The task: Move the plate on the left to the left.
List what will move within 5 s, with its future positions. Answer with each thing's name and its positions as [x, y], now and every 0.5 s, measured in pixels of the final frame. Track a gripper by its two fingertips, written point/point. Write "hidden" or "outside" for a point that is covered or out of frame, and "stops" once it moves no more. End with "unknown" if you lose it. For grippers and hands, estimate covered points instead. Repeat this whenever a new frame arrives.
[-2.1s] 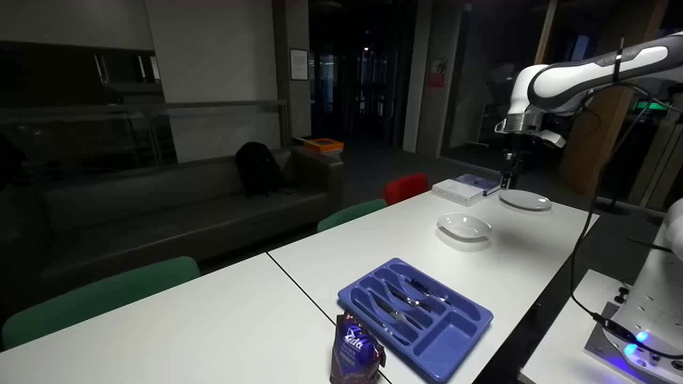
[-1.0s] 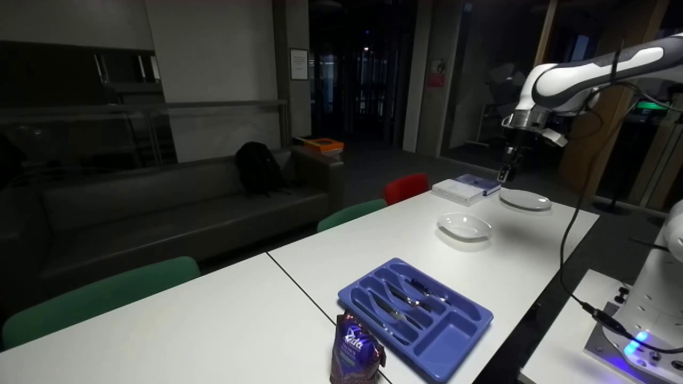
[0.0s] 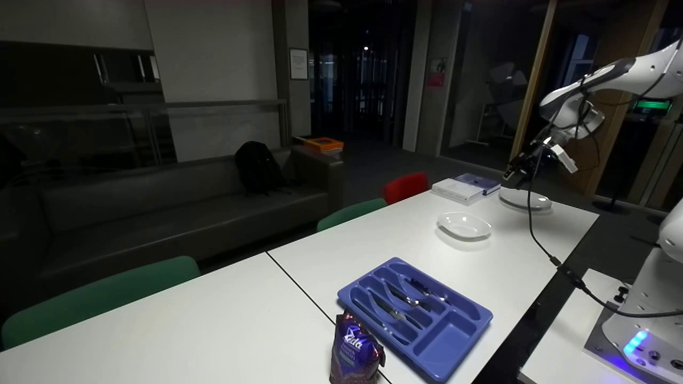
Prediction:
gripper: [517, 190]/[506, 181] [514, 193]/[503, 184] [515, 193]/[504, 184] [510, 192]/[499, 182] [502, 188]/[490, 179] [505, 196]/[494, 187] [497, 198]/[486, 189] [493, 206]/[482, 197] stops

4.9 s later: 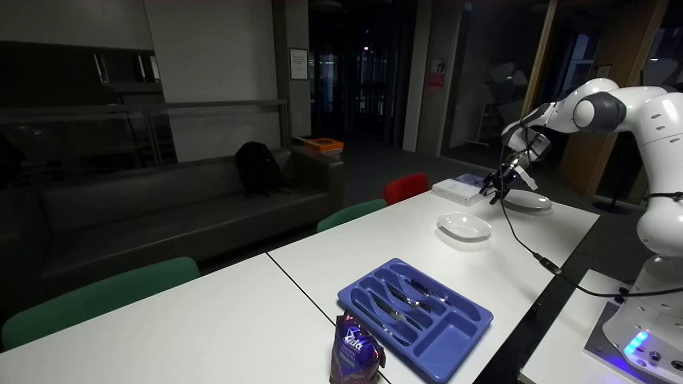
gripper: [491, 205]/[481, 196] [491, 205]/[481, 196] [491, 205]/[481, 196] [491, 205]/[481, 196] [491, 205]/[481, 196] [491, 205]/[481, 196] [491, 205]/[481, 196] [491, 206]/[481, 197] [491, 202]/[481, 195] [486, 202]/[477, 195] [476, 204]/[469, 197]

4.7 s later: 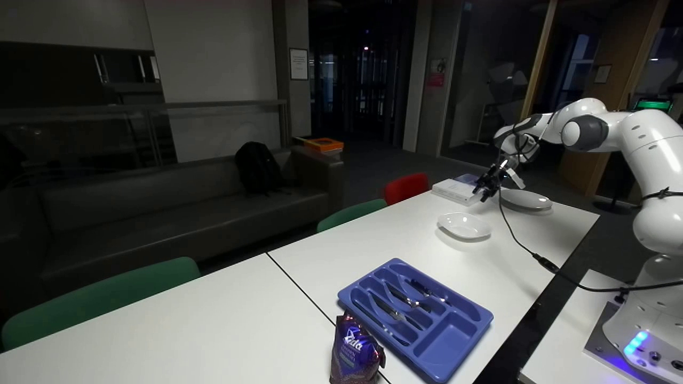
gripper: [482, 202]/[474, 195] [474, 207]/[467, 200] [472, 214]/[466, 208] [472, 216]/[466, 210] [471, 218]/[466, 211] [470, 220]/[465, 214] [469, 221]/[464, 214] [469, 221]/[464, 214] [466, 222]/[461, 216] [462, 224]/[460, 220] [461, 223]/[461, 222]

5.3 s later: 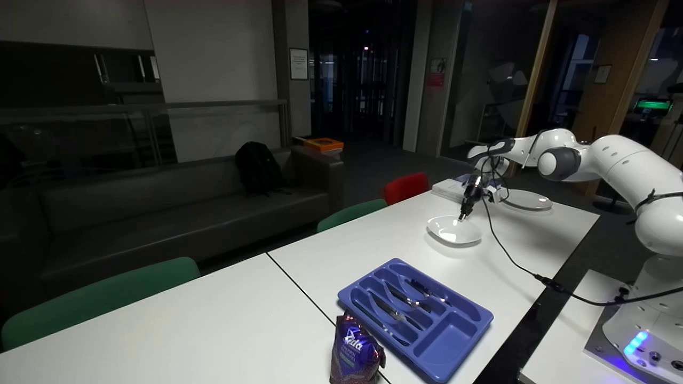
deep white plate: [454, 230] [454, 231] [455, 232] [457, 234] [459, 236] [454, 237] [440, 234] [433, 238] stops
gripper: [461, 223]/[461, 222] [462, 221]/[462, 220] [462, 218]/[462, 218] [461, 220]/[461, 220] [462, 222]/[462, 221] [457, 223]/[457, 223] [446, 222]/[446, 222] [440, 226]/[440, 226] [438, 227]/[438, 226] [438, 229]/[437, 224] [439, 228]/[436, 219]

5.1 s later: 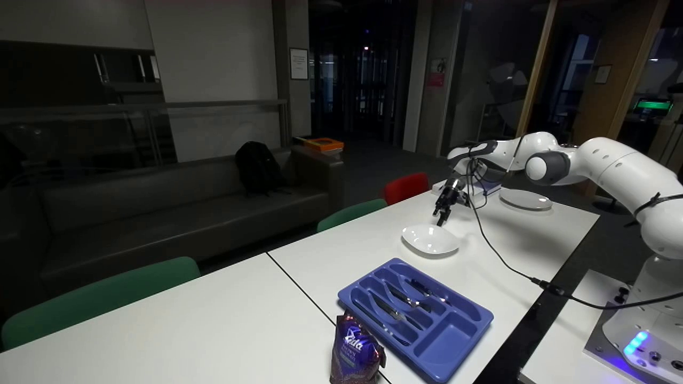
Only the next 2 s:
gripper: [439, 227]/[435, 218] [444, 216]/[436, 209] [459, 211]/[447, 205] [482, 216]/[469, 214] [488, 220]/[475, 218]

